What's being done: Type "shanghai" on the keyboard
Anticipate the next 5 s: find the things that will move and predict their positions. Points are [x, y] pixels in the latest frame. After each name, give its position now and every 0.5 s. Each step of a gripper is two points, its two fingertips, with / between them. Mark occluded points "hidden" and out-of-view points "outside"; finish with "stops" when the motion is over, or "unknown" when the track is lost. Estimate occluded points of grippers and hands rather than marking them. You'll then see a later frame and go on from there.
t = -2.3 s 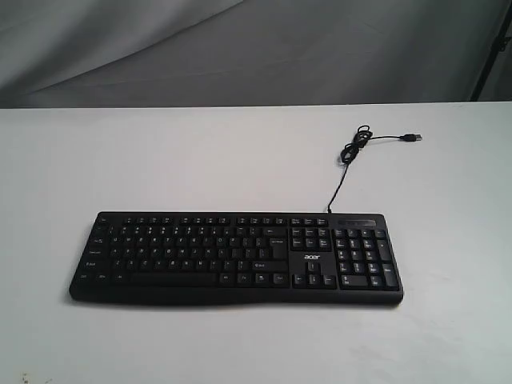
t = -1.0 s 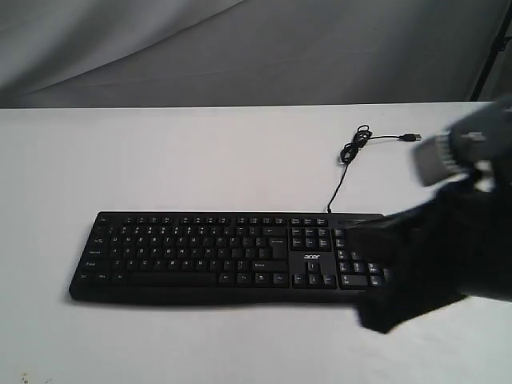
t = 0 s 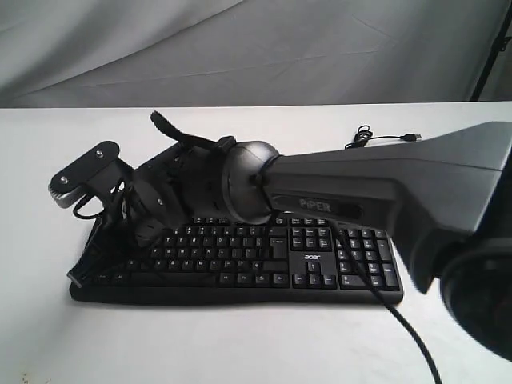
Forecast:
robot's right gripper: [114, 245]/[114, 245] [115, 248]/[115, 248] [123, 249]/[123, 249] [124, 251]/[124, 251] [120, 240]/[120, 240] [181, 246]/[181, 246] [176, 240]/[176, 240] [178, 244]/[178, 244] [181, 250]/[181, 250] [183, 252]/[183, 252] [105, 237]/[105, 237]

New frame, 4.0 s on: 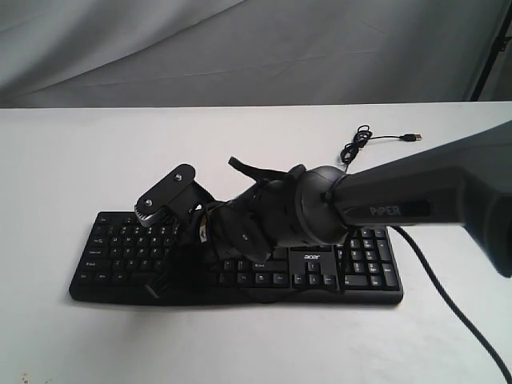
robot's right gripper: [181, 250]/[181, 250] [183, 252]/[183, 252] [105, 237]/[105, 237] [108, 248]/[108, 248] [109, 248]/[109, 248] [160, 245]/[160, 245] [181, 255]/[181, 255] [184, 257]/[184, 257] [184, 260]/[184, 260] [168, 236]/[168, 236] [164, 248]/[164, 248]

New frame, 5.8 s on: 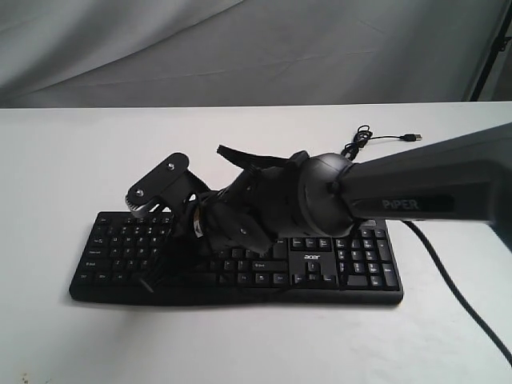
robot's right gripper: [178, 242]/[178, 242] [180, 247]/[180, 247] [179, 249]/[179, 249] [132, 230]/[132, 230] [114, 245]/[114, 245] [111, 244]/[111, 244] [110, 249]/[110, 249] [164, 231]/[164, 231] [204, 232]/[204, 232] stops

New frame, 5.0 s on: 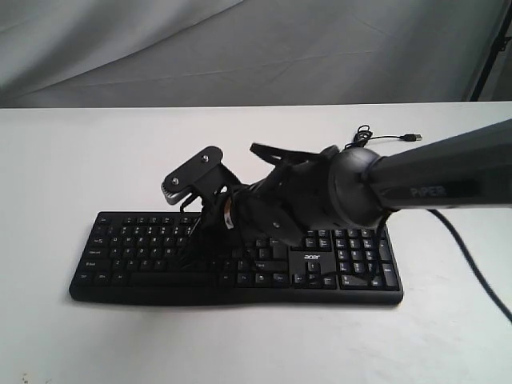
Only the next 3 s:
robot's right gripper: [204, 233]/[204, 233] [270, 207]/[270, 207] [375, 230]/[375, 230] outside outside outside outside

